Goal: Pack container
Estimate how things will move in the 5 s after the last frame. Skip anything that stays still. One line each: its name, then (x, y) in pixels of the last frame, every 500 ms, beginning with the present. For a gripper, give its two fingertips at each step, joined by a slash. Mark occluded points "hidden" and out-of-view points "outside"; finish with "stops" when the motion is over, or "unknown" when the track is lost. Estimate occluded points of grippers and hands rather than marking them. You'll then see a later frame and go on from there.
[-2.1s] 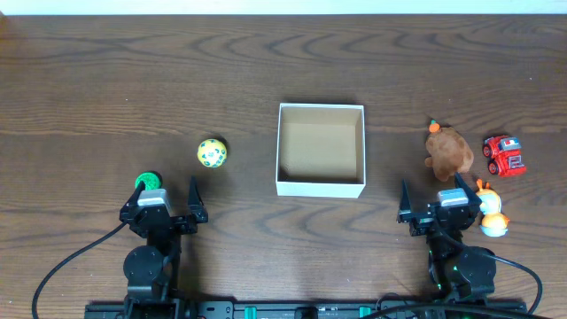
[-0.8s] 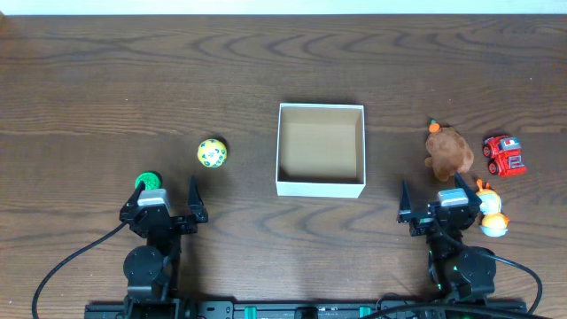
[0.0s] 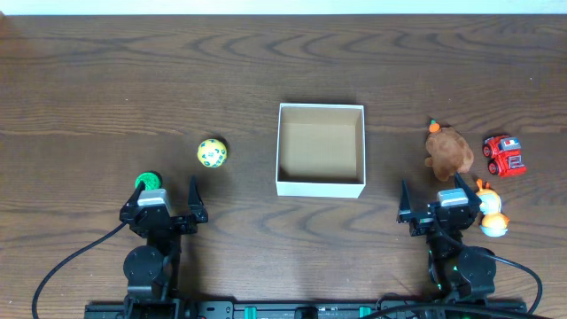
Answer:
red toy fire truck: (504, 155) (504, 155) (504, 155) (504, 155) (504, 155) (502, 155) (499, 155) (504, 129) (446, 96) (363, 102) (351, 125)
robot's left gripper: (144, 182)/(191, 179) (144, 182)/(191, 179) (131, 178)/(181, 171) (130, 170)/(181, 164) stops
robot's right gripper: (403, 182)/(453, 175) (403, 182)/(452, 175) (431, 164)/(484, 166) (507, 113)/(565, 121) (498, 136)/(544, 141) (485, 146)/(522, 151) (496, 146)/(512, 149) (500, 141)/(517, 145) (442, 71)/(463, 72) (331, 115)/(350, 116) (337, 130)/(354, 131)

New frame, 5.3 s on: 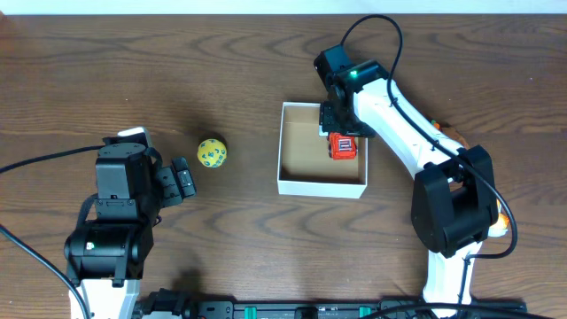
brown capybara plush: (449, 152) (449, 152) (449, 152) (434, 137) (390, 93) (340, 110) (318, 139) stops
robot's right gripper: (330, 131)/(363, 132) (436, 58)/(491, 70) (439, 147)/(483, 152) (452, 154)/(453, 155) (435, 79)/(437, 80) (331, 121)/(332, 121) (311, 141)/(331, 143) (338, 86)/(388, 91) (501, 139)/(550, 168) (475, 190)/(512, 216) (484, 207)/(484, 208)

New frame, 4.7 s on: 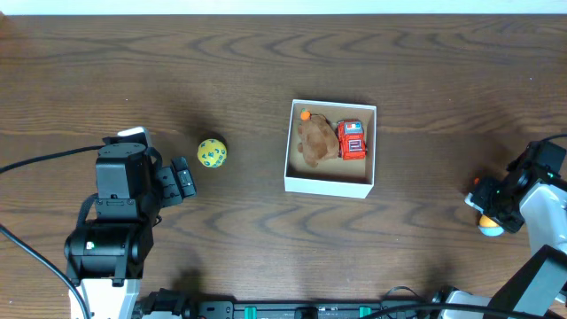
orange and blue duck toy: (487, 208) (483, 206) (478, 182) (382, 126) (322, 136) (326, 155) (325, 162) (321, 162) (334, 167) (345, 172) (346, 173)
robot's left gripper: (131, 174)/(181, 164) (131, 174)/(181, 164) (131, 174)/(181, 164) (131, 174)/(181, 164) (131, 174)/(181, 164) (131, 174)/(181, 164) (131, 174)/(181, 164) (131, 174)/(181, 164) (131, 176)/(181, 165) (141, 166)/(191, 158) (183, 149)/(225, 144)
robot's right gripper: (473, 200)/(497, 216) (484, 207)/(484, 207) (482, 193)/(482, 193) (384, 104)/(384, 104) (325, 141)/(325, 141) (331, 162)/(331, 162) (332, 173)/(332, 173) (320, 172)/(344, 161) (414, 98)/(453, 101) (465, 135)/(510, 158) (453, 154)/(497, 176)

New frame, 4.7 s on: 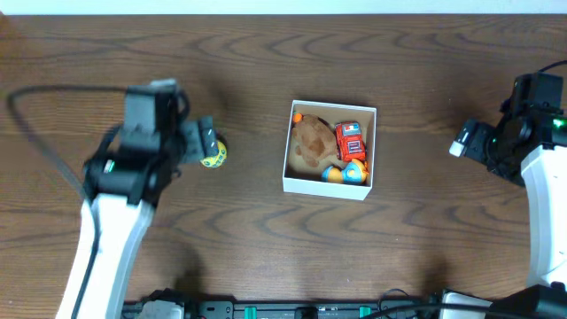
red toy fire truck: (350, 142) (350, 142) (350, 142) (350, 142) (349, 143) (344, 146) (342, 148) stops
orange and blue duck toy: (346, 173) (346, 173) (346, 173) (346, 173) (344, 174) (335, 177) (330, 178) stops
yellow ball with blue markings: (212, 152) (212, 152) (214, 144) (215, 137) hidden hidden hidden (287, 169) stops
white cardboard box: (330, 150) (330, 150) (330, 150) (330, 150) (328, 150) (322, 152) (318, 152) stops
robot's left gripper: (159, 133)/(208, 128) (190, 159)/(230, 154) (204, 157)/(219, 155) (239, 113)/(256, 116) (291, 148)/(304, 156) (282, 152)/(314, 172) (216, 106)/(267, 121) (94, 160)/(141, 138) (131, 183)/(168, 164) (135, 195)/(170, 175) (142, 191)/(161, 180)
robot's right gripper: (457, 147)/(502, 169) (453, 154)/(497, 176) (453, 155)/(497, 176) (453, 155)/(497, 176) (452, 156)/(496, 177) (452, 156)/(496, 177) (452, 156)/(496, 177) (450, 166)/(494, 186) stops

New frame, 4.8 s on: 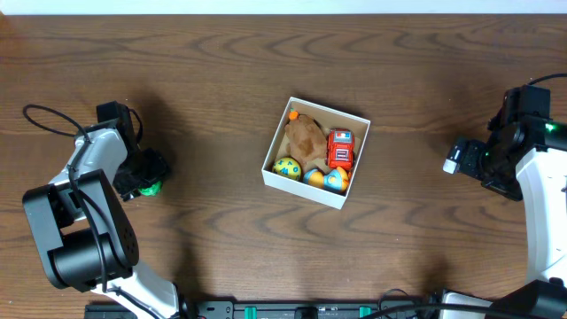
green round toy: (149, 183) hidden hidden hidden (301, 166) (301, 166) (301, 165) (300, 165) (302, 166) (305, 168) (307, 169)
robot's left gripper: (139, 192)/(164, 178) (143, 190)/(160, 181) (221, 111)/(243, 113) (285, 152)/(304, 160) (274, 143)/(302, 155) (206, 114)/(207, 114) (235, 140)/(236, 140) (253, 160)/(254, 160) (264, 169)/(265, 169) (267, 179)/(268, 179) (270, 183)/(271, 183)
robot's right gripper: (449, 167)/(494, 187) (449, 167)/(494, 187) (450, 166)/(495, 186) (449, 167)/(494, 187) (450, 168)/(493, 186) (443, 173)/(443, 173) (386, 153)/(386, 153) (365, 151)/(367, 151) (363, 139)/(367, 139) (366, 131)/(370, 132) (361, 128)/(365, 128)

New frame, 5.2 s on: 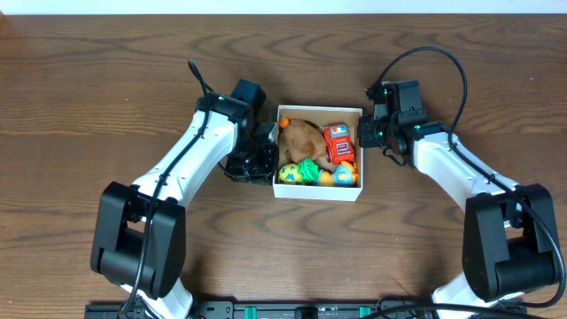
robot's left gripper: (271, 183)/(271, 184) (271, 178)/(271, 178) (201, 112)/(241, 111) (158, 118)/(204, 114) (132, 185)/(185, 181) (133, 211)/(185, 207) stops
robot's right gripper: (360, 127)/(365, 126) (364, 126)/(370, 125) (396, 98)/(440, 99) (424, 104)/(473, 108) (433, 183)/(483, 194) (437, 195)/(483, 211) (437, 197)/(483, 214) (419, 182)/(469, 180) (405, 181)/(454, 175) stops

